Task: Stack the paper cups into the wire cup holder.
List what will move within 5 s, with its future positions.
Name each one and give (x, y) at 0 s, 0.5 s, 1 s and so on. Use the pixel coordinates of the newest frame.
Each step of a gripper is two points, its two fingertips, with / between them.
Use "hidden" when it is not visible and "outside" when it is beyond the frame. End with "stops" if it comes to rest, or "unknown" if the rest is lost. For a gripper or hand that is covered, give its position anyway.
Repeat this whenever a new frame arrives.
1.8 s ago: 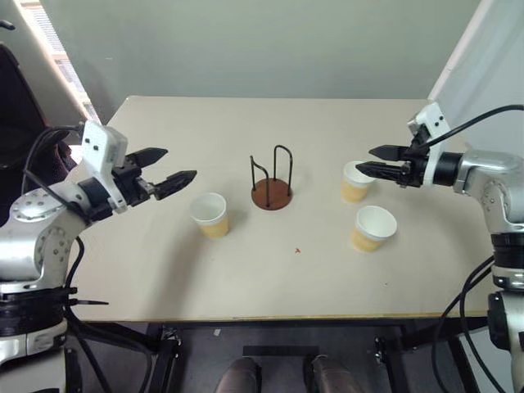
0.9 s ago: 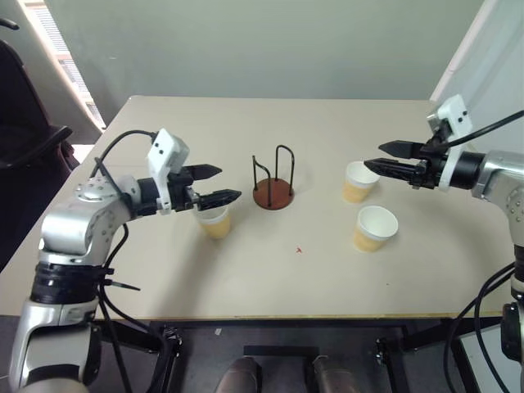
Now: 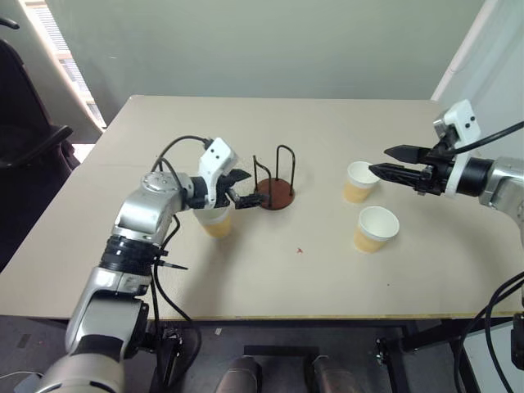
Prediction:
wire cup holder with round wooden base: (273, 182) (273, 182) (278, 181) (299, 208) (318, 231) stops
yellow and white paper cup: (361, 182) (361, 182) (361, 182) (361, 182) (361, 182) (361, 182) (361, 182) (361, 182) (364, 182) (361, 166) (349, 171)
left gripper: (251, 175)/(269, 196) (269, 171)/(284, 194) (280, 171)/(290, 183) (302, 200)/(306, 207) (317, 222)/(318, 231) (302, 208)/(302, 235) (284, 189)/(287, 225) (262, 176)/(266, 213) (259, 172)/(263, 211) (257, 180)/(259, 218) (259, 184)/(260, 221)
right gripper: (384, 151)/(368, 167) (385, 153)/(369, 169) (391, 156)/(374, 171) (392, 170)/(380, 190) (390, 176)/(382, 198) (381, 158)/(369, 182) (369, 153)/(358, 182) (364, 167)/(359, 197) (365, 181)/(361, 196) (370, 169)/(361, 184) (361, 175)/(351, 192)

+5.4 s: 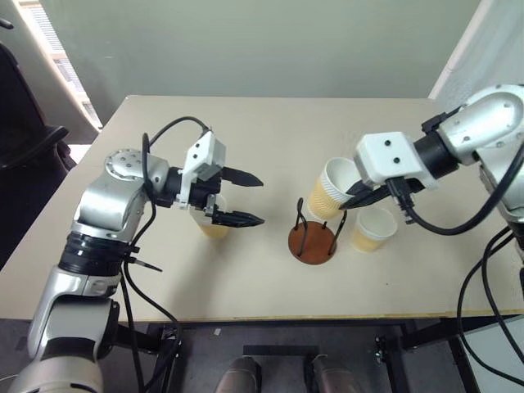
yellow and white paper cup: (335, 188) (325, 207) (320, 228) (320, 228) (320, 228) (320, 228) (320, 228) (320, 228) (327, 230) stops
yellow and white paper cup: (212, 215) (212, 215) (212, 215) (212, 215) (214, 215) (223, 210) (257, 190) (316, 172) (330, 196) (333, 214) (331, 223)
left gripper: (264, 184)/(264, 221) (255, 188)/(257, 226) (240, 197)/(242, 234) (226, 206)/(228, 241) (224, 210)/(227, 234) (228, 214)/(231, 224) (258, 192)/(263, 204) (313, 171)/(320, 187) (327, 193)/(332, 209) (342, 198)/(335, 221) (329, 186)/(315, 219)
right gripper: (346, 192)/(338, 208) (333, 185)/(333, 214) (323, 174)/(332, 221) (326, 175)/(332, 222) (326, 174)/(332, 222) (328, 171)/(333, 218) (348, 163)/(349, 208) (385, 158)/(376, 197) (397, 158)/(384, 197) (402, 160)/(388, 200) (401, 183)/(390, 223)

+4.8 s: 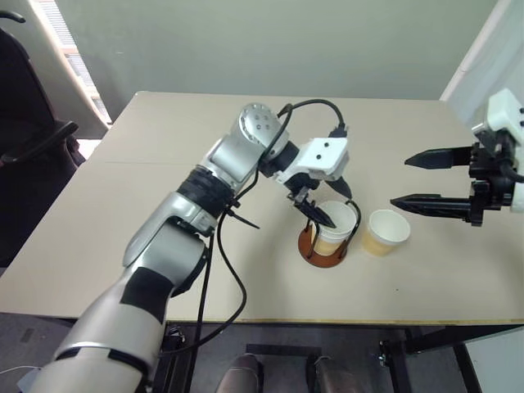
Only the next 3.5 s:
yellow and white paper cup: (376, 229) (376, 229) (376, 229) (381, 228) (388, 160) (363, 180) (337, 200) (328, 217)
left gripper: (351, 198)/(336, 228) (296, 167)/(284, 206) (260, 179)/(251, 219) (241, 161)/(238, 202) (228, 163)/(224, 202) (228, 156)/(224, 196) (228, 149)/(223, 190) (225, 146)/(221, 188)
right gripper: (404, 162)/(390, 201) (396, 214)/(391, 255) (387, 223)/(386, 261) (381, 233)/(376, 242) (399, 167)/(389, 181) (373, 186)/(367, 200) (347, 206)/(344, 219) (331, 159)/(332, 182)

